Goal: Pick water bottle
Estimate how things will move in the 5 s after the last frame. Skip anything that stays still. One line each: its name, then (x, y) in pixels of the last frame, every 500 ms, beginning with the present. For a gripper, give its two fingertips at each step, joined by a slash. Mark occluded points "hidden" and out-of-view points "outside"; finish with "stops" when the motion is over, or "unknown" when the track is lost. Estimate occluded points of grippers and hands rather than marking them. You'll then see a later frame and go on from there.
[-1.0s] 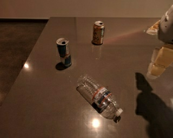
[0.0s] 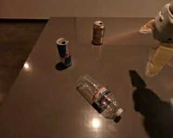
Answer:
robot gripper: (140, 31)/(150, 75) (125, 30)/(146, 72) (113, 30)/(144, 71) (103, 38)/(146, 73) (97, 49)/(146, 75) (94, 56)/(146, 75) (93, 56)/(146, 75) (85, 64)/(139, 73) (79, 78)/(131, 74) (78, 90)/(127, 79) (77, 97)/(124, 82)

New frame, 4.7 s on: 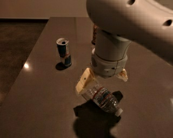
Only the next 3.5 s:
clear plastic water bottle: (99, 96) (99, 96) (99, 96) (99, 96) (97, 94) (98, 83) (99, 72) (99, 65)
robot gripper: (78, 94)/(126, 81) (77, 99)/(124, 83) (77, 104)/(121, 86) (84, 106)/(115, 91) (90, 103)/(109, 93) (91, 91)/(110, 83) (91, 80)/(111, 74) (91, 72)/(112, 67)

